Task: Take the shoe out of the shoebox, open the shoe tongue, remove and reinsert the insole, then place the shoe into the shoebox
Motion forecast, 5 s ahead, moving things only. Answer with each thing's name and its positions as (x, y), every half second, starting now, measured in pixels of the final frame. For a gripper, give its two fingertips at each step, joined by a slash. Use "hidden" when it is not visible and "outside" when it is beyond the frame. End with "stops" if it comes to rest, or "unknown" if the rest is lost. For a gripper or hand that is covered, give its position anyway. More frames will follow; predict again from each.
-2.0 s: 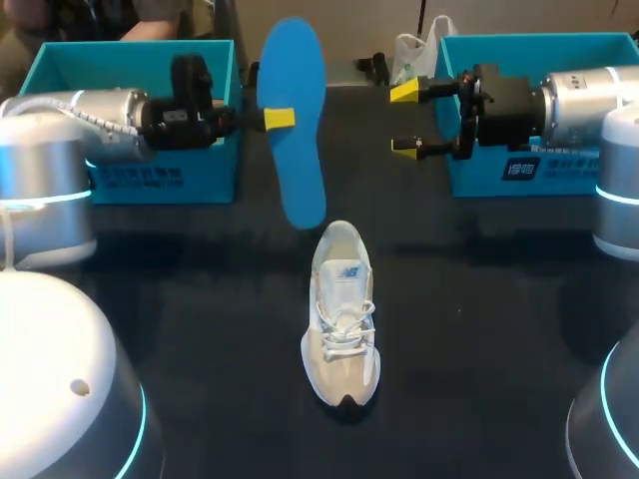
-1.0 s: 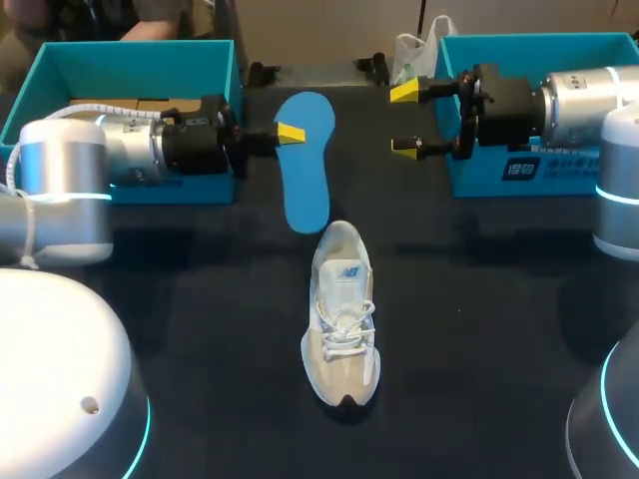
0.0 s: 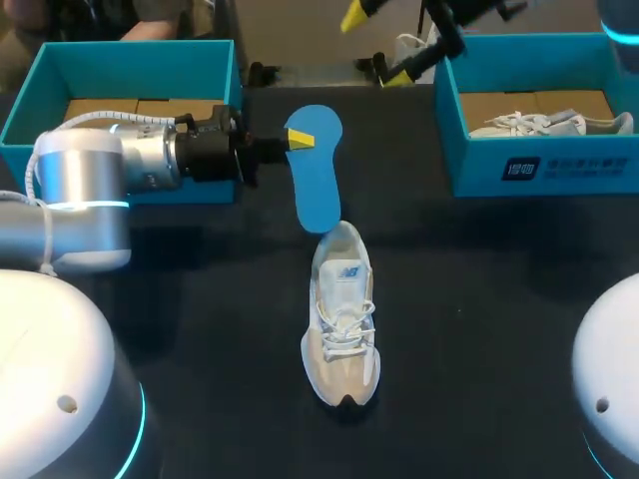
blue and black insole: (316, 168) (316, 168) (316, 168) (316, 169) (316, 169) (316, 169) (316, 170) (316, 170) (315, 168) (303, 147) (294, 127)
robot's left gripper: (313, 145)/(313, 143) (313, 145)/(313, 143) (314, 145)/(313, 143) (314, 145)/(313, 143) (314, 146)/(313, 143) (314, 146)/(313, 143) (314, 146)/(313, 143) (314, 146)/(313, 143) (314, 146)/(313, 143) (300, 134)/(299, 132) (295, 118)/(294, 118)
robot's right gripper: (344, 35)/(379, 82) (318, 42)/(374, 71) (290, 72)/(354, 81) (265, 101)/(328, 104) (272, 62)/(336, 80) (312, 42)/(369, 73) (356, 60)/(402, 99) (375, 75)/(401, 122) (383, 81)/(390, 132) (384, 90)/(387, 140) (385, 92)/(386, 142)

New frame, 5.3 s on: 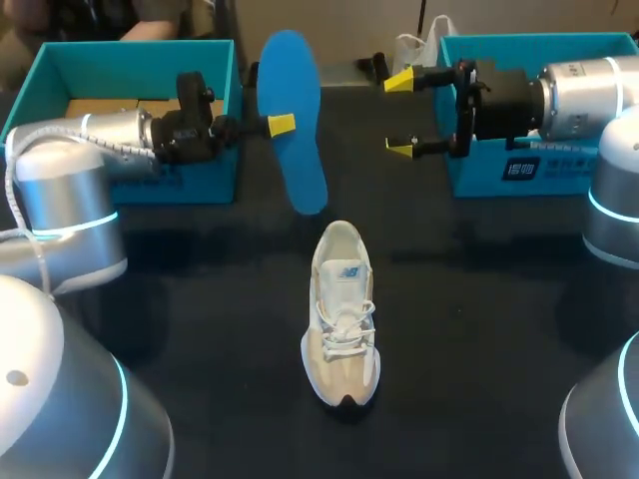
blue and black insole: (293, 118) (283, 106) (290, 113) (292, 120) (294, 125) (298, 131) (312, 130) (331, 127) stops
robot's left gripper: (293, 121)/(293, 121) (284, 116)/(284, 118) (290, 123)/(290, 126) (292, 127)/(292, 130) (294, 122)/(294, 125) (296, 128)/(296, 131) (311, 125)/(311, 127) (329, 123)/(329, 125) stops
robot's right gripper: (384, 91)/(386, 141) (384, 91)/(386, 141) (385, 92)/(386, 142) (384, 91)/(386, 141) (384, 91)/(386, 141) (384, 91)/(386, 141) (360, 107)/(362, 155) (344, 111)/(350, 158) (335, 128)/(341, 165) (337, 134)/(340, 151) (337, 139)/(339, 147)

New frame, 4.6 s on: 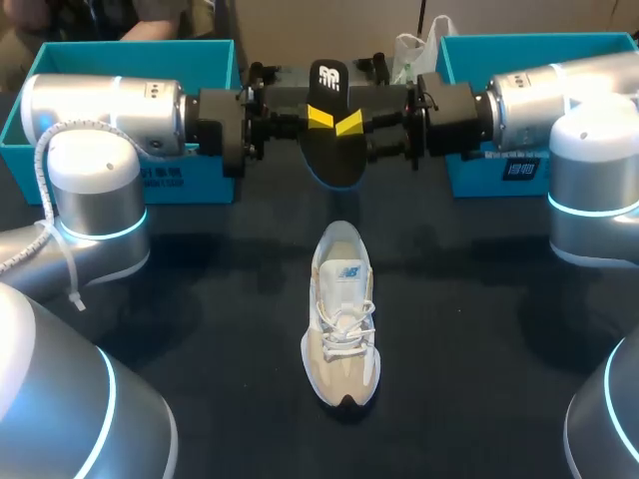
blue and black insole: (333, 130) (334, 129) (335, 130) (352, 131) (360, 128) (371, 125) (382, 122) (376, 129) (364, 148) (356, 158) (351, 162)
robot's left gripper: (332, 125)/(331, 127) (334, 124)/(333, 127) (336, 124)/(335, 128) (312, 123)/(304, 164) (305, 120)/(293, 171) (299, 133)/(281, 189) (300, 144)/(283, 197) (293, 161)/(283, 204) (295, 188)/(283, 231) (293, 210)/(280, 251) (298, 231)/(287, 271)
robot's right gripper: (337, 134)/(340, 150) (338, 140)/(339, 147) (340, 145)/(341, 147) (357, 148)/(357, 149) (364, 143)/(364, 145) (386, 143)/(386, 144) (385, 143)/(386, 144) (376, 156)/(376, 157) (369, 178)/(369, 178) (355, 187)/(355, 188) (352, 194)/(352, 194)

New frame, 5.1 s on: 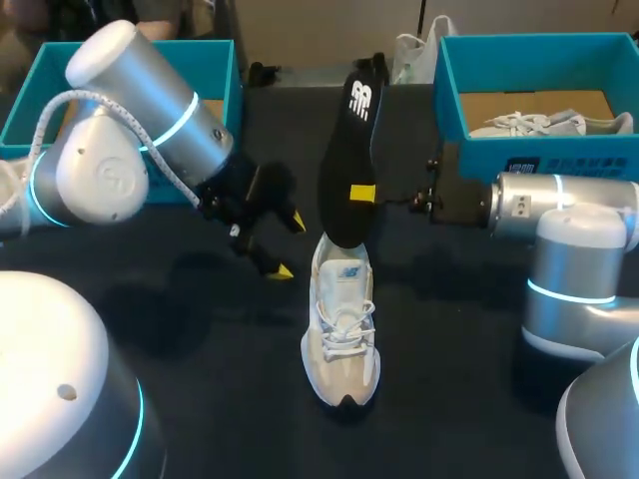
blue and black insole: (350, 163) (348, 168) (345, 166) (341, 164) (341, 168) (343, 173) (343, 177) (343, 182) (342, 187) (342, 199) (342, 217)
robot's left gripper: (298, 234)/(288, 276) (302, 239)/(292, 280) (305, 241)/(302, 283) (304, 243)/(302, 285) (309, 250)/(301, 292) stops
robot's right gripper: (351, 194)/(351, 195) (348, 200)/(348, 200) (345, 200)/(345, 200) (341, 196)/(341, 196) (339, 200)/(339, 200) (341, 205)/(341, 205) (340, 211)/(340, 211) (335, 216)/(336, 216) (342, 219)/(342, 219) (341, 229)/(342, 228) (343, 251)/(343, 250)

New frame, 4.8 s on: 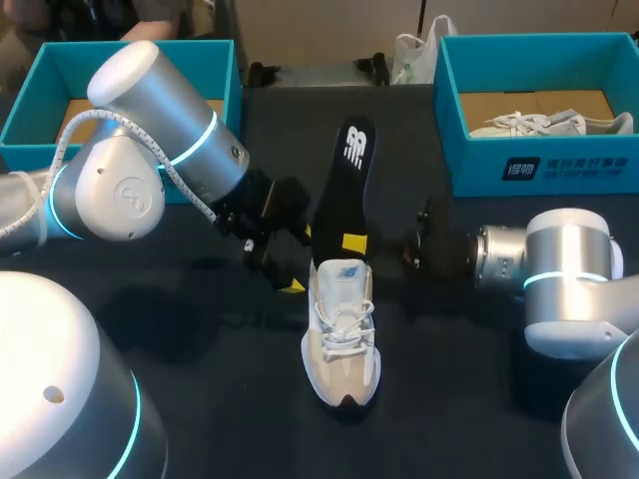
blue and black insole: (343, 210) (339, 228) (334, 237) (332, 233) (334, 227) (335, 219) (335, 212) (340, 235) (345, 258) stops
robot's right gripper: (343, 242)/(343, 242) (342, 264)/(343, 263) (335, 269)/(335, 269) (333, 264)/(333, 263) (329, 256)/(329, 254) (325, 236)/(324, 234) (322, 224)/(321, 222) (319, 226)/(319, 226) (329, 262)/(329, 262) (323, 266)/(323, 266) (316, 253)/(316, 252)

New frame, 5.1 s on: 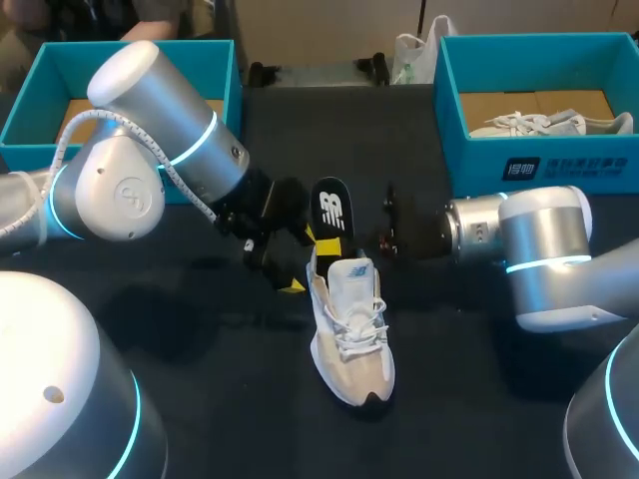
blue and black insole: (340, 260) (342, 264) (346, 285) (346, 285) (345, 285) (348, 300) (347, 303) (348, 305) (350, 313) stops
robot's right gripper: (316, 250)/(316, 248) (319, 248)/(319, 248) (320, 270)/(320, 270) (317, 261)/(318, 259) (321, 248)/(322, 247) (325, 266)/(325, 266) (322, 270)/(322, 269) (320, 255)/(321, 254) (324, 260)/(324, 260) (322, 269)/(322, 269) (318, 258)/(321, 256)

